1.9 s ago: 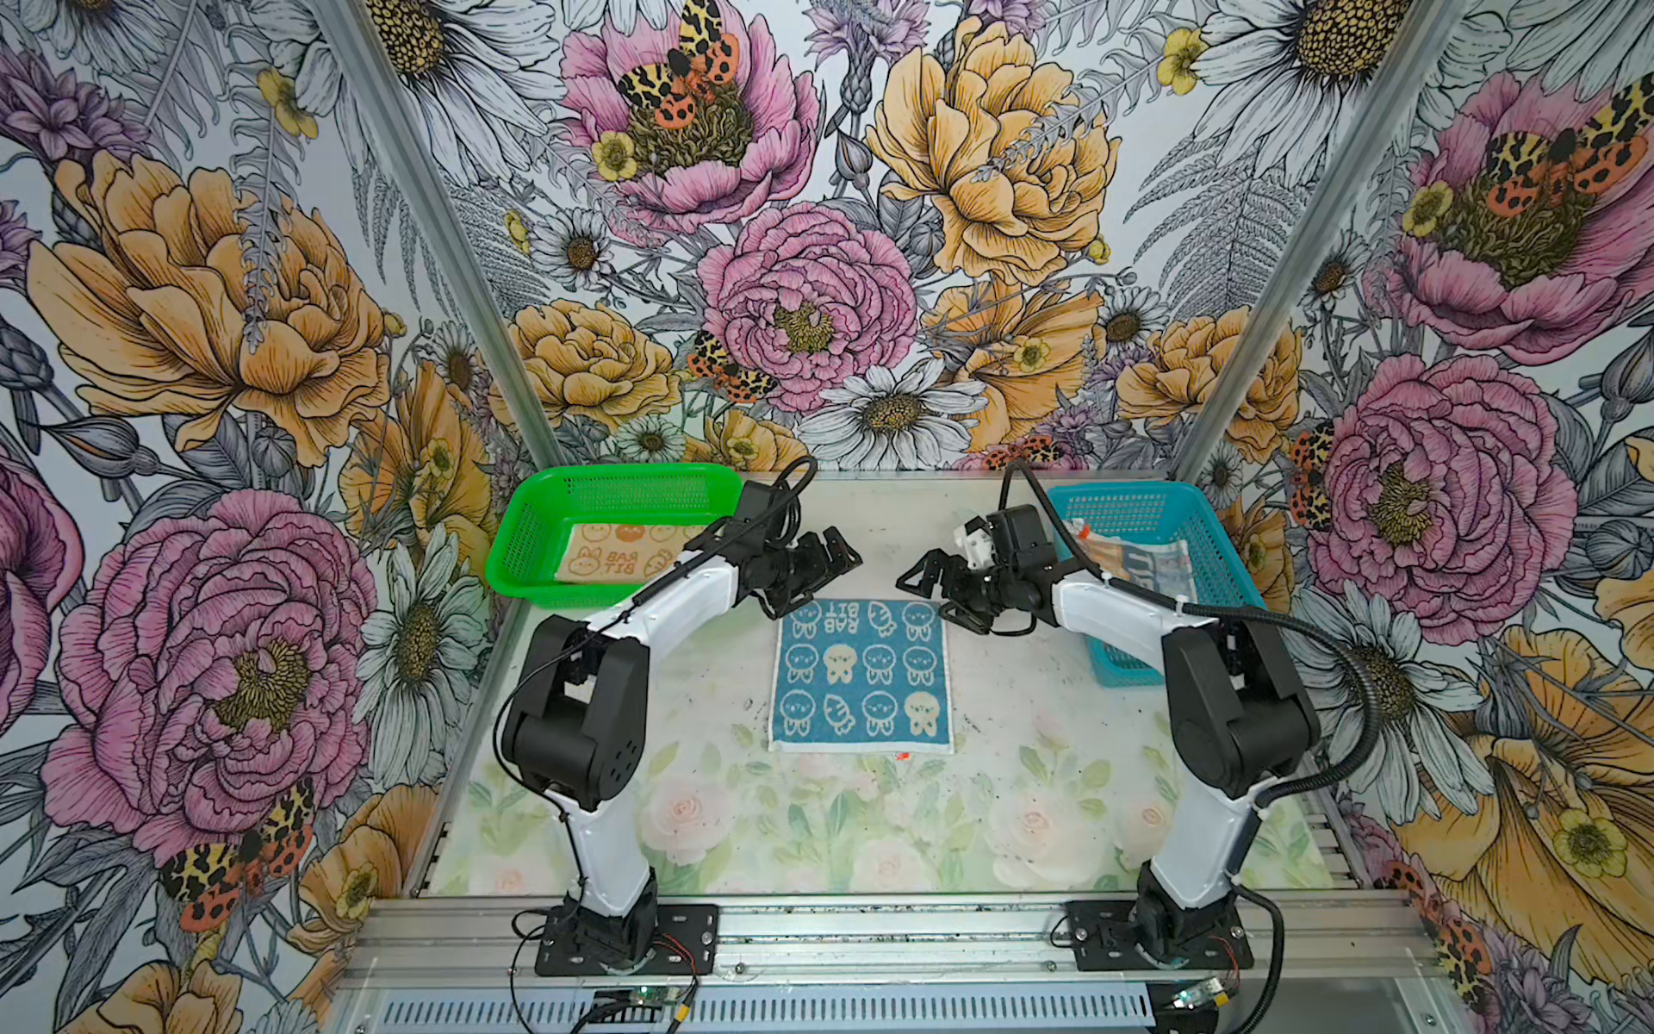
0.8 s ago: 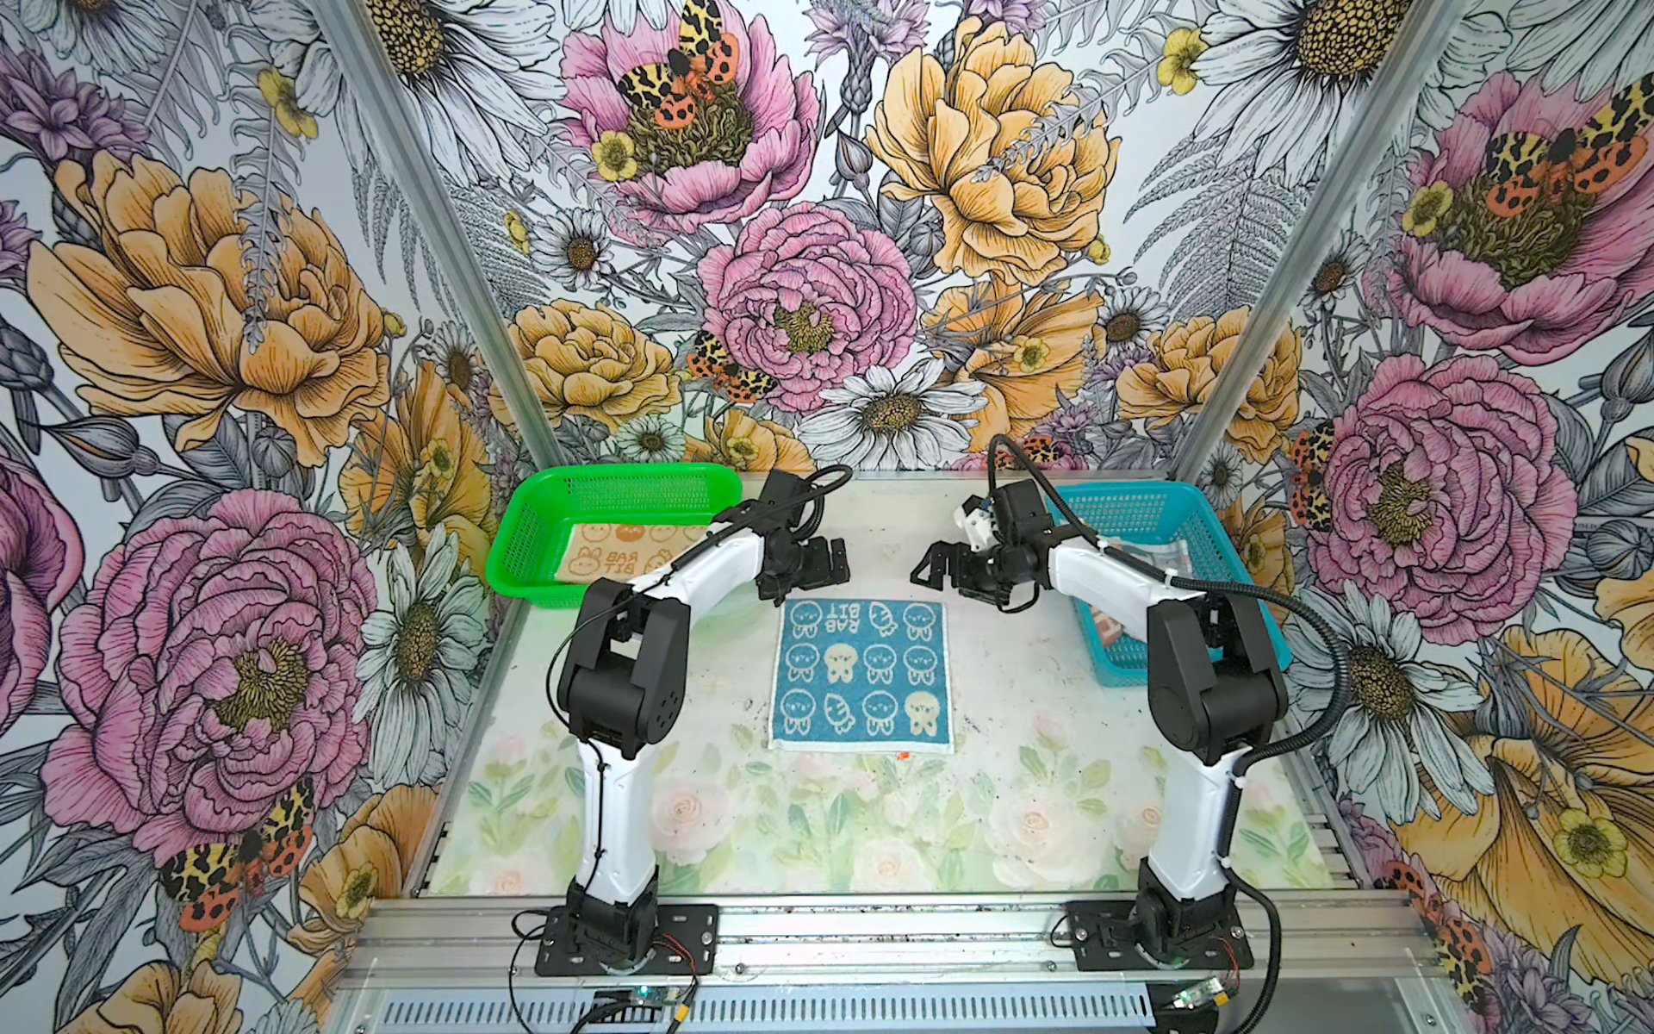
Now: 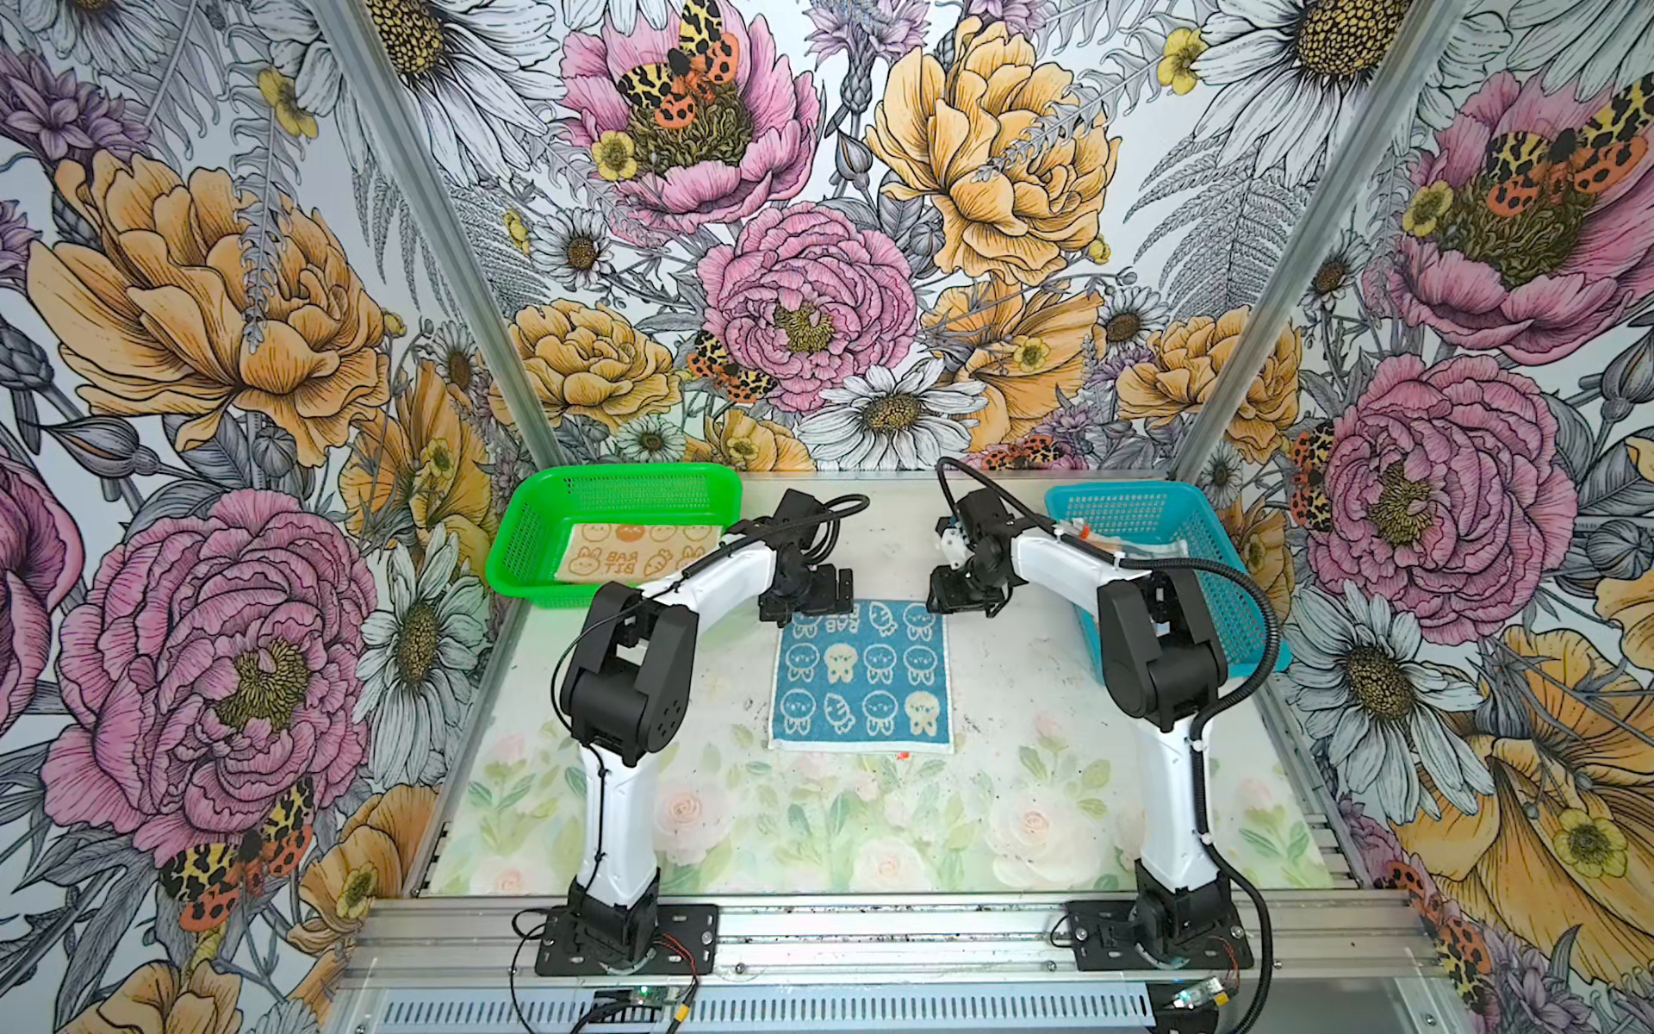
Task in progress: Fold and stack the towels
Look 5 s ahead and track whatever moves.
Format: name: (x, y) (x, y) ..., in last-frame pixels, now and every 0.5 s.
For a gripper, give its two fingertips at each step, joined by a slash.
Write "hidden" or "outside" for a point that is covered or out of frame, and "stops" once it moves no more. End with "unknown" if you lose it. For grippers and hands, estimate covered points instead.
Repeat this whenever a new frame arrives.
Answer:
blue rabbit-print towel: (861, 675) (861, 675) (887, 657) (892, 654) (892, 654) (892, 654) (892, 654) (892, 652) (888, 650) (881, 649) (879, 662)
left gripper: (850, 610)/(824, 615) (850, 610)/(824, 615) (847, 591)/(828, 594) (835, 579)/(823, 582) (832, 580)/(822, 582) (831, 582)/(821, 584) (828, 582)/(819, 584) (825, 582)/(817, 584) (819, 581)/(812, 583) (811, 579)/(804, 582) (799, 605)/(791, 607)
right gripper: (928, 605)/(946, 613) (933, 607)/(948, 613) (961, 591)/(970, 596) (964, 589)/(972, 595) (964, 589)/(972, 595) (964, 589)/(972, 595) (964, 589)/(972, 595) (962, 588)/(970, 593) (962, 588)/(970, 593) (964, 589)/(972, 595) (956, 628)/(964, 631)

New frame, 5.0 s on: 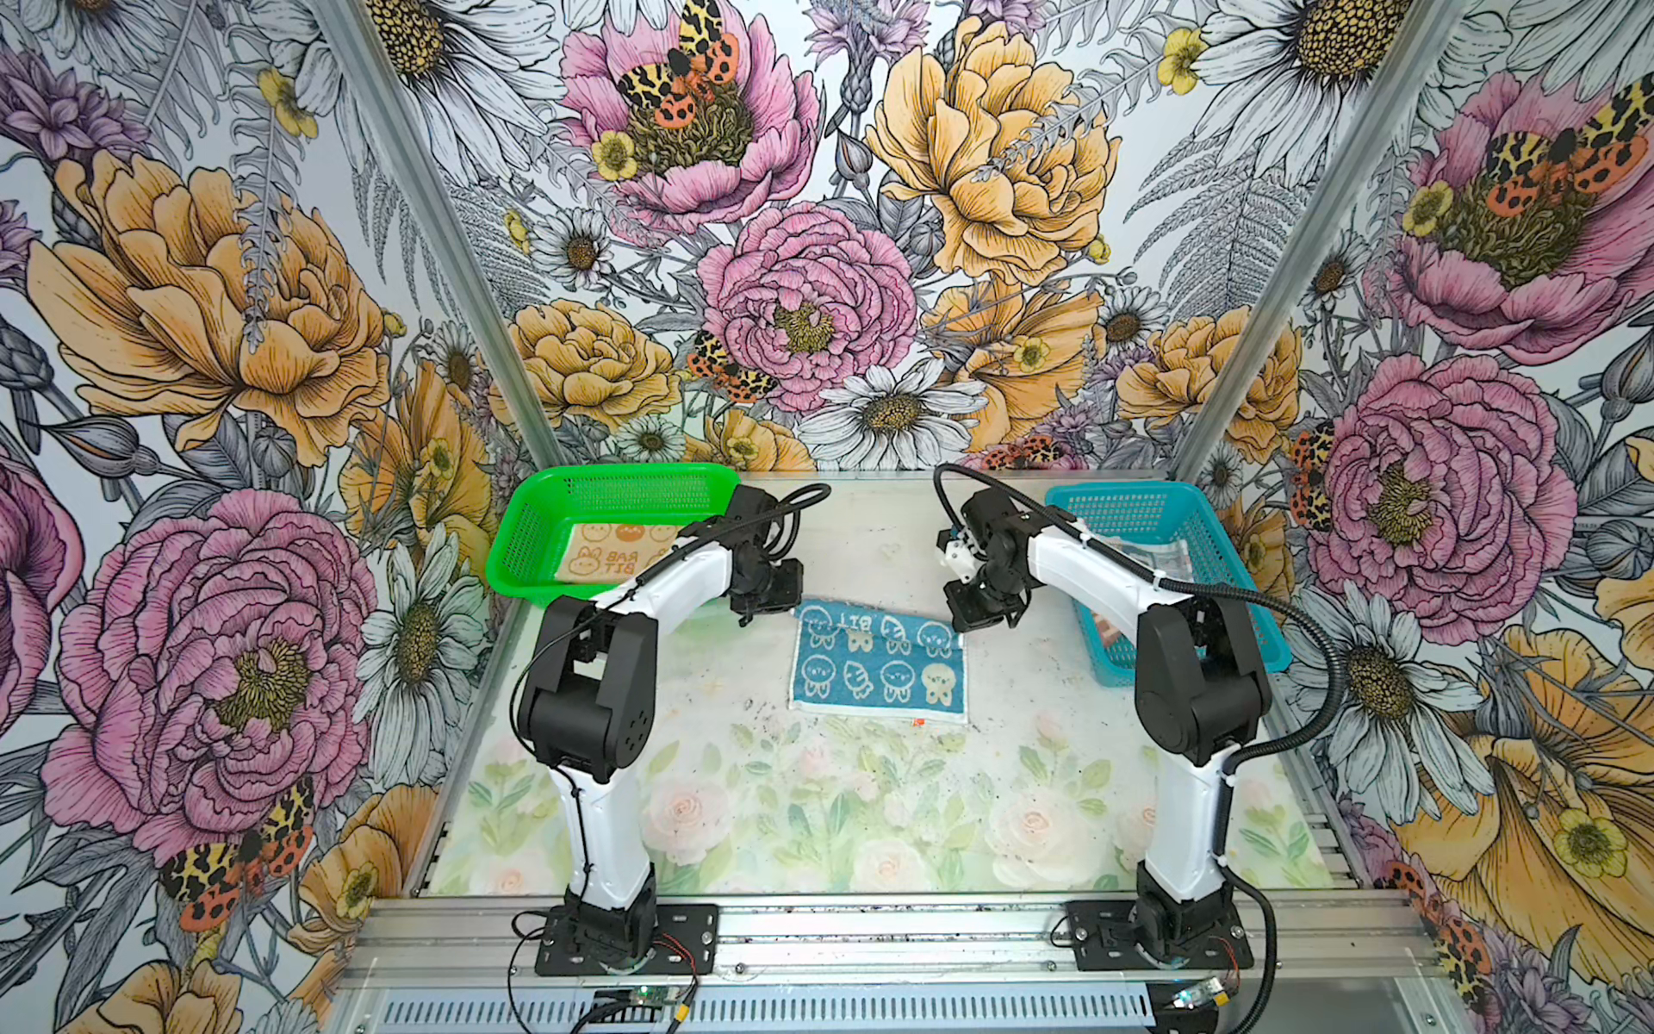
left gripper: (799, 605)/(791, 607) (793, 658)/(786, 661) (793, 675)/(786, 678) (793, 682)/(786, 685) (800, 691)/(790, 695) (826, 670)/(807, 681) (861, 627)/(830, 647) stops
right gripper: (956, 628)/(964, 631) (967, 663)/(974, 665) (967, 689)/(975, 691) (967, 699)/(975, 702) (960, 708)/(970, 712) (937, 696)/(955, 705) (904, 672)/(933, 687) (903, 669)/(931, 685) (901, 662)/(929, 677) (902, 638)/(928, 652) (918, 638)/(944, 653)

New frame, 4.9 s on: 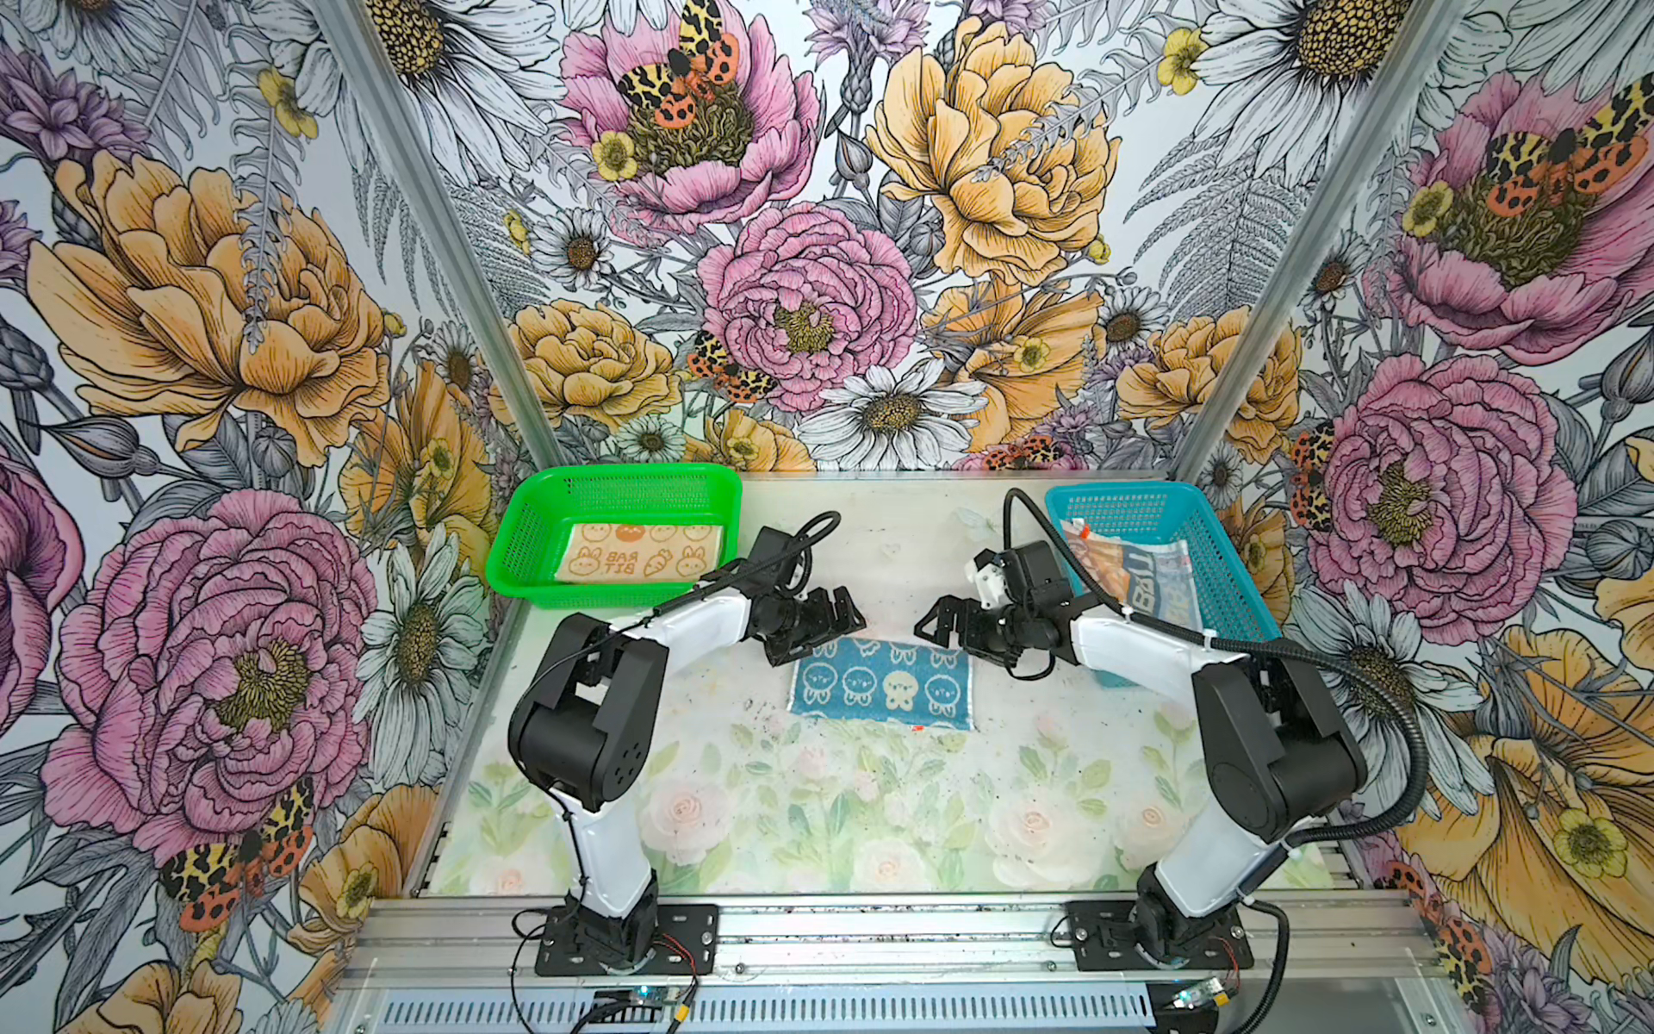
blue rabbit-print towel: (881, 685) (881, 685) (881, 684) (877, 672) (866, 646) (773, 548) (724, 520) (699, 528) (674, 537) (665, 534) (661, 532)
left gripper: (866, 620)/(837, 636) (846, 659)/(820, 666) (838, 678)/(821, 680) (825, 662)/(815, 665) (819, 613)/(809, 615) (744, 533)/(734, 535) (690, 512)/(680, 512) (671, 519)/(660, 519) (651, 527)/(641, 527) (641, 521)/(631, 521) (640, 514)/(629, 515)
right gripper: (915, 628)/(941, 644) (932, 676)/(958, 689) (933, 688)/(959, 701) (928, 674)/(954, 687) (915, 638)/(943, 654) (876, 576)/(907, 597) (832, 558)/(866, 579) (829, 556)/(861, 576) stops

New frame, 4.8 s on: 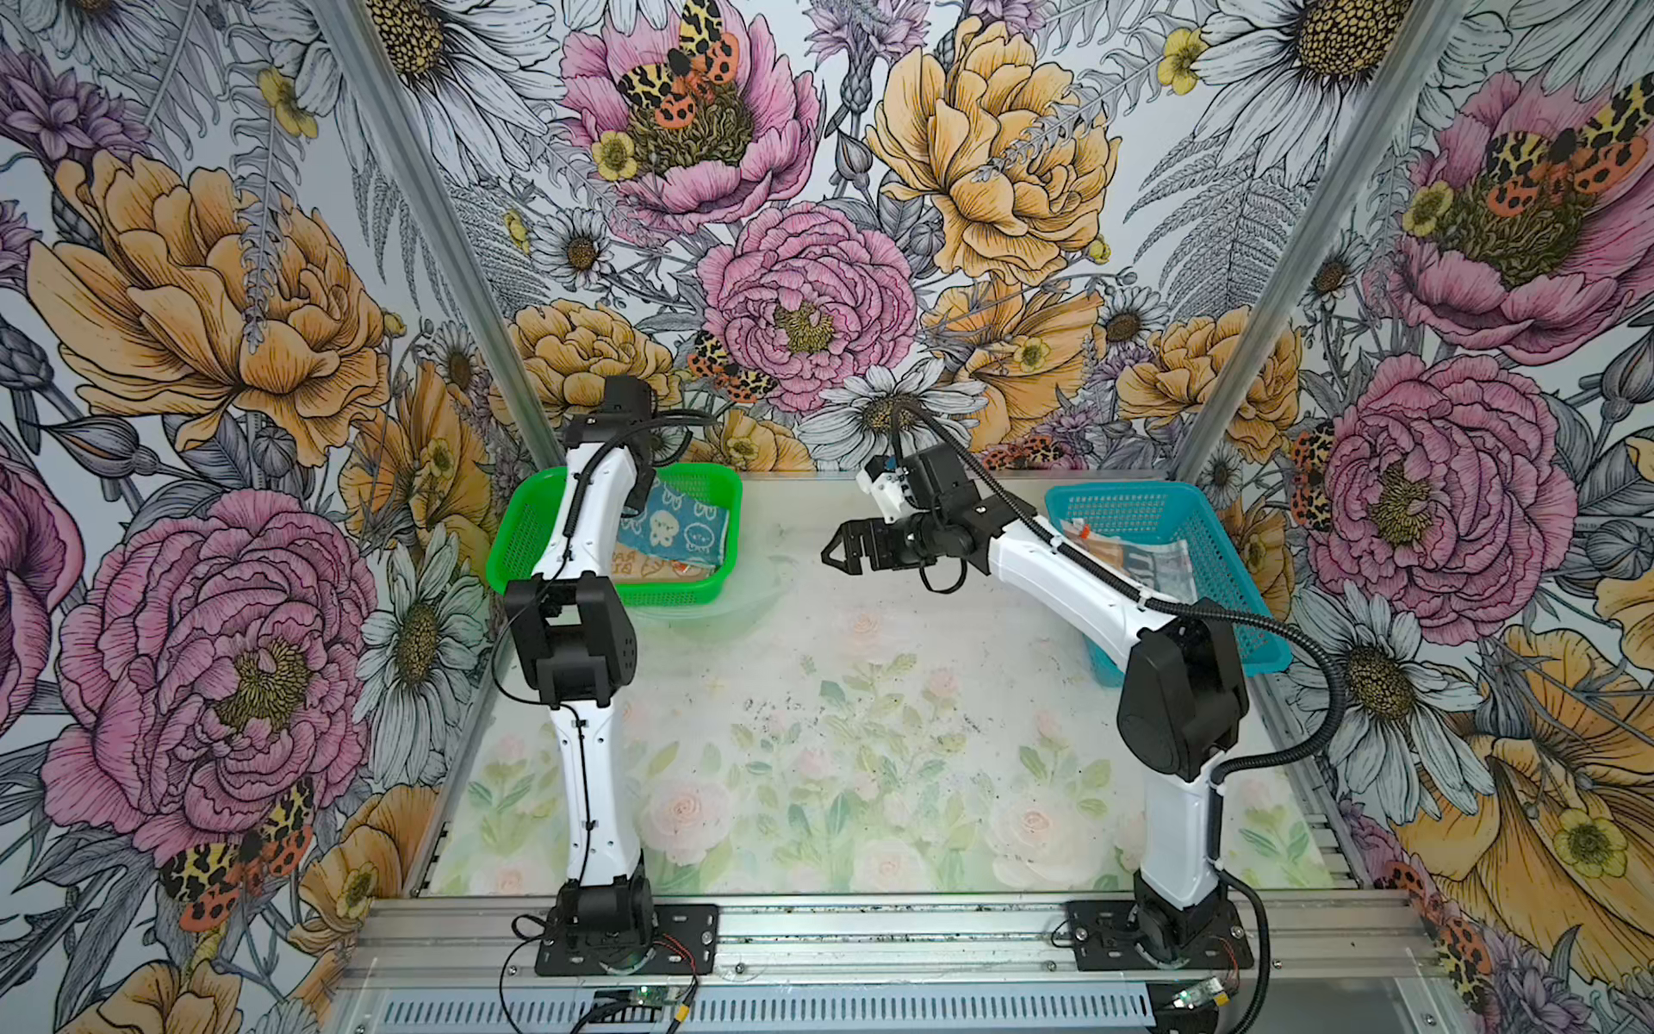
striped towel with lettering: (1134, 587) (1134, 587) (1134, 587) (1134, 587) (1136, 589) (1135, 587) (1127, 564) (1012, 544) (919, 603) (864, 638) (864, 637)
left gripper: (638, 507)/(628, 507) (644, 525)/(631, 527) (663, 509)/(643, 511) (765, 500)/(743, 499) (943, 525)/(923, 523) (1001, 557)/(981, 559) (981, 537)/(960, 535) (896, 520)/(873, 516) (830, 573)/(809, 575) (788, 606)/(768, 612) (780, 609)/(762, 619)
right gripper: (822, 556)/(853, 574) (822, 556)/(853, 574) (856, 548)/(885, 567) (962, 546)/(989, 565) (1091, 567)/(1119, 588) (1094, 592)/(1116, 611) (1099, 538)/(1114, 552) (997, 512)/(1009, 531) (918, 588)/(934, 603) (865, 642)/(883, 654) (852, 665)/(867, 673)

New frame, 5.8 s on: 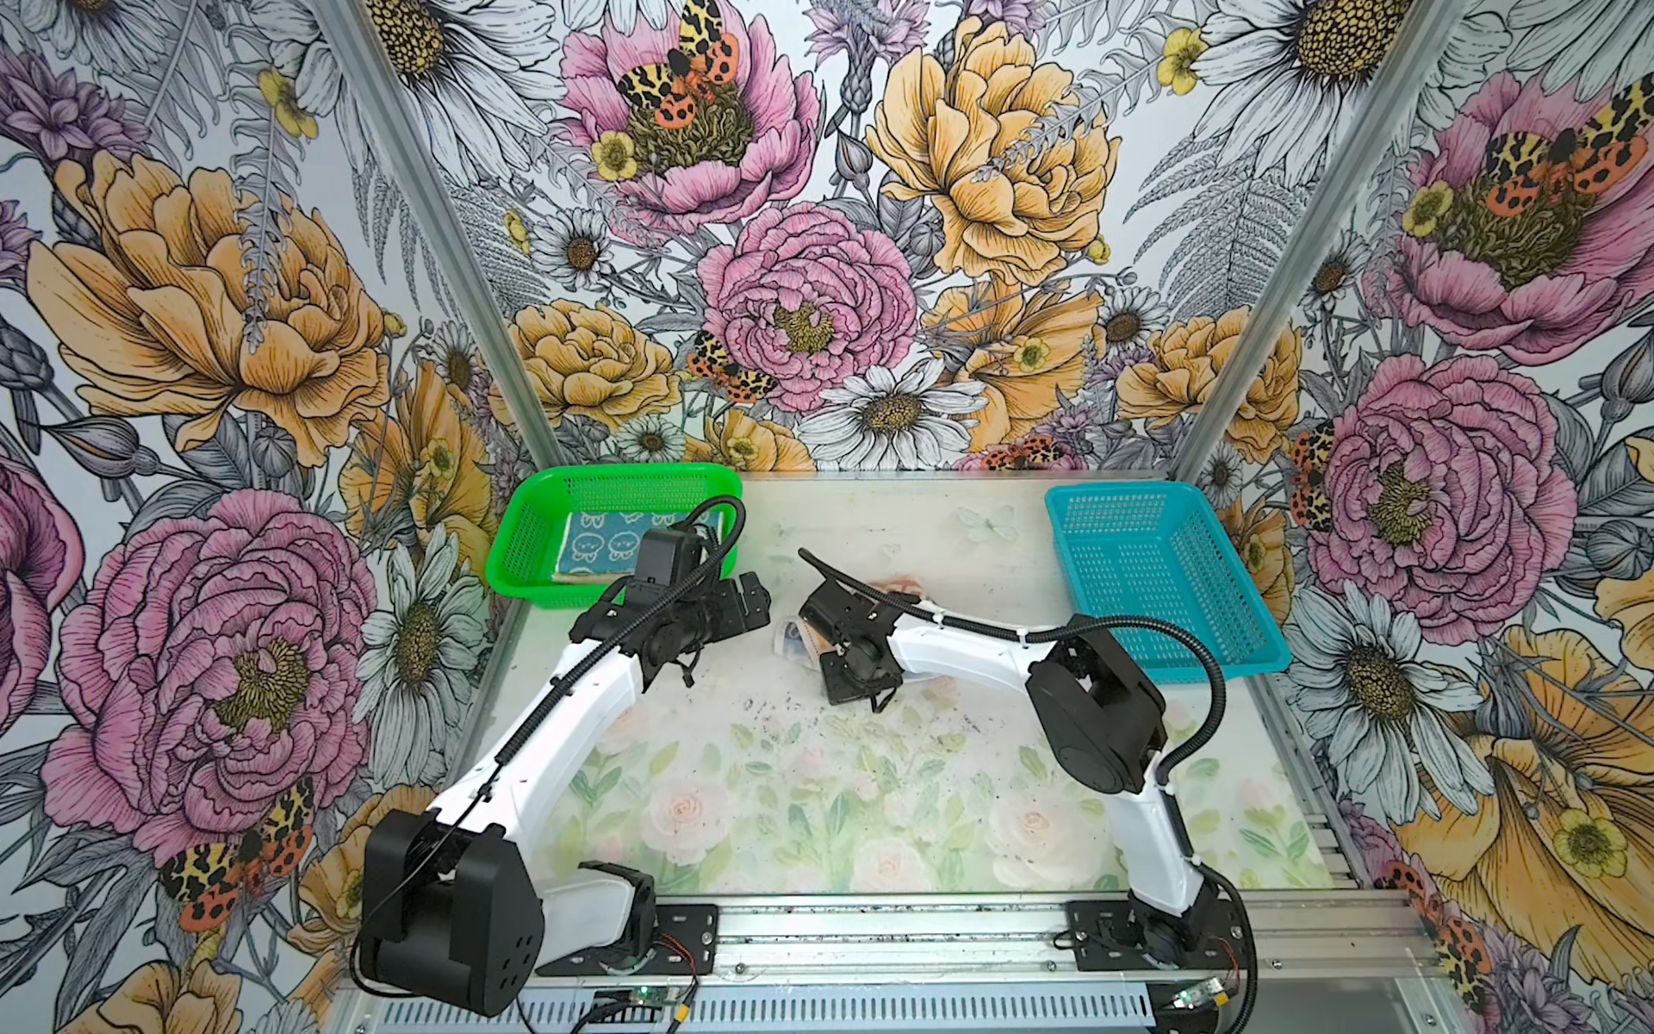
striped towel with lettering: (866, 636) (892, 633) (935, 675) (934, 675) (933, 675) (933, 672) (922, 632) (892, 491) (906, 476) (893, 546) (893, 582)
left gripper: (768, 613)/(752, 628) (811, 641)/(791, 651) (872, 669)/(854, 676) (897, 724)/(878, 724) (923, 778)/(902, 773) (923, 778)/(912, 775) (895, 692)/(886, 692) (811, 406)/(806, 419) (785, 381)/(780, 391) (783, 390)/(777, 400) (799, 447)/(793, 455)
right gripper: (830, 701)/(843, 703) (972, 636)/(977, 649) (1031, 721)/(1036, 731) (1028, 718)/(1034, 729) (1026, 716)/(1031, 726) (1026, 716)/(1031, 726) (1016, 654)/(1021, 665) (979, 439)/(985, 455) (1015, 420)/(1022, 433) (1040, 428)/(1048, 440) (1008, 469)/(1016, 480)

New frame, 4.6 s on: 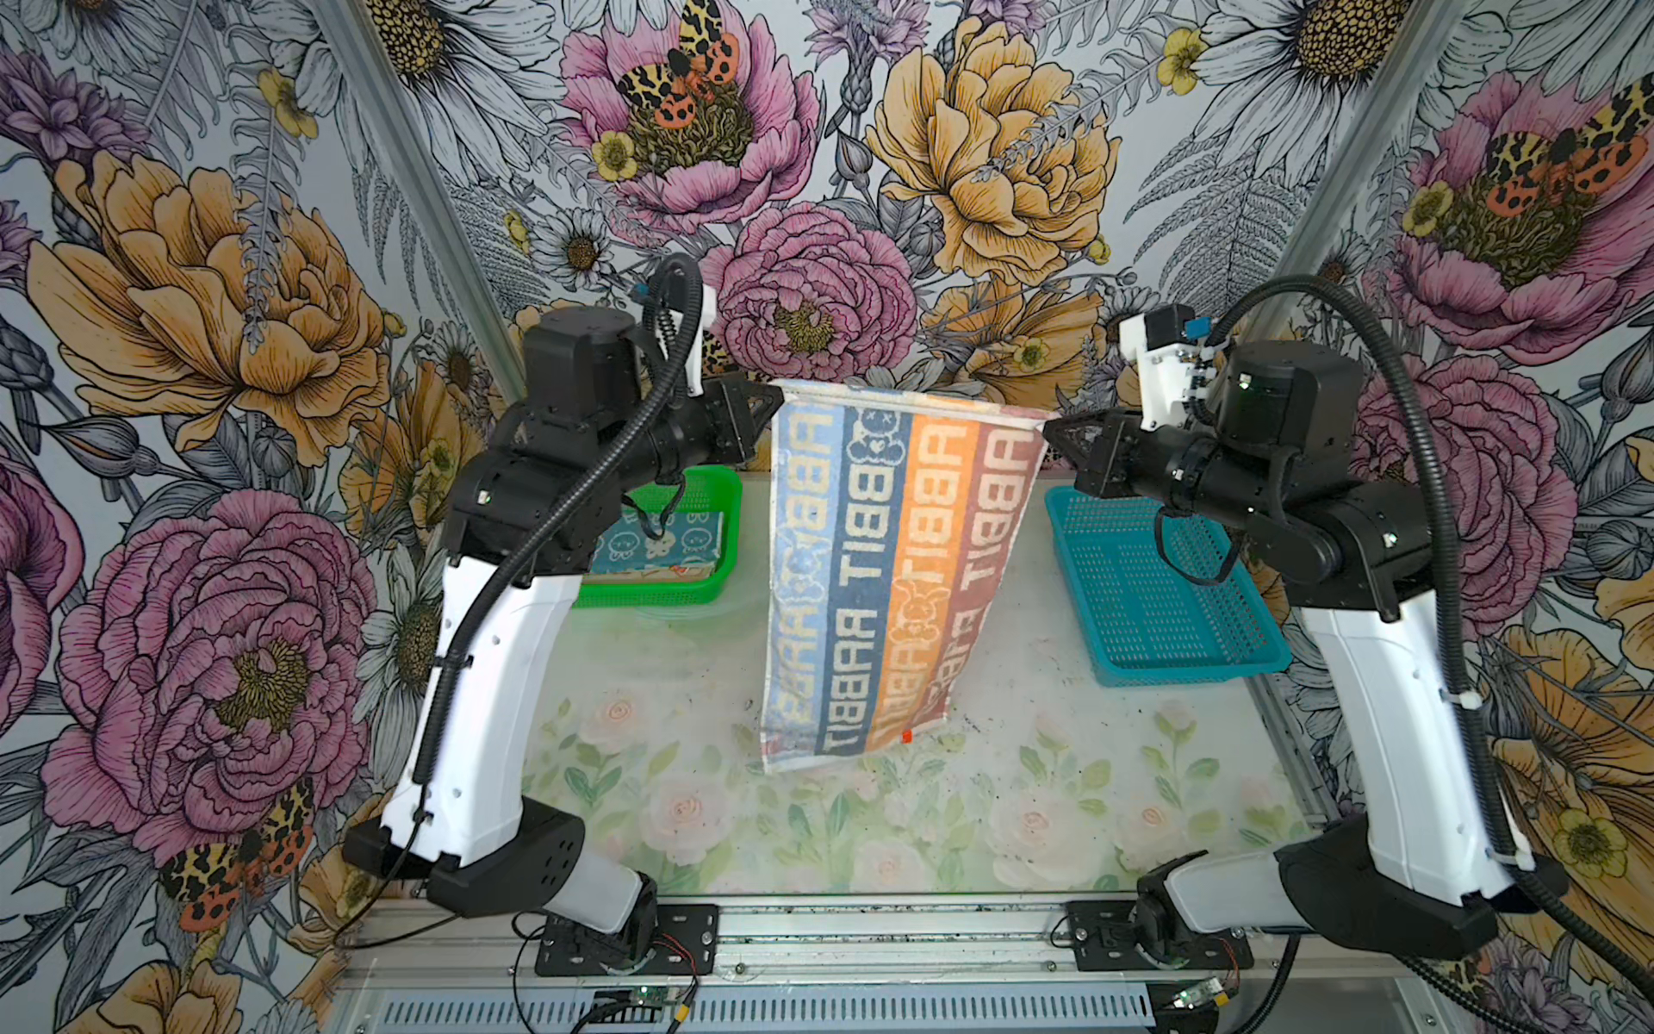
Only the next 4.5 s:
striped towel with lettering: (889, 564) (894, 586) (897, 607) (899, 626) (901, 633) stops
left gripper: (783, 393)/(778, 403) (802, 461)/(797, 468) (815, 534)/(810, 539) (816, 616)/(811, 621) (821, 674)/(813, 677) (824, 695)/(814, 700) (830, 699)/(817, 705) (855, 663)/(834, 671) (880, 597)/(852, 607) (868, 576)/(845, 584)
right gripper: (1044, 429)/(1052, 442) (999, 479)/(1007, 489) (974, 540)/(982, 547) (980, 616)/(987, 622) (986, 671)/(992, 679) (987, 692)/(995, 698) (984, 697)/(995, 703) (973, 673)/(990, 682) (956, 615)/(979, 625) (951, 574)/(972, 582)

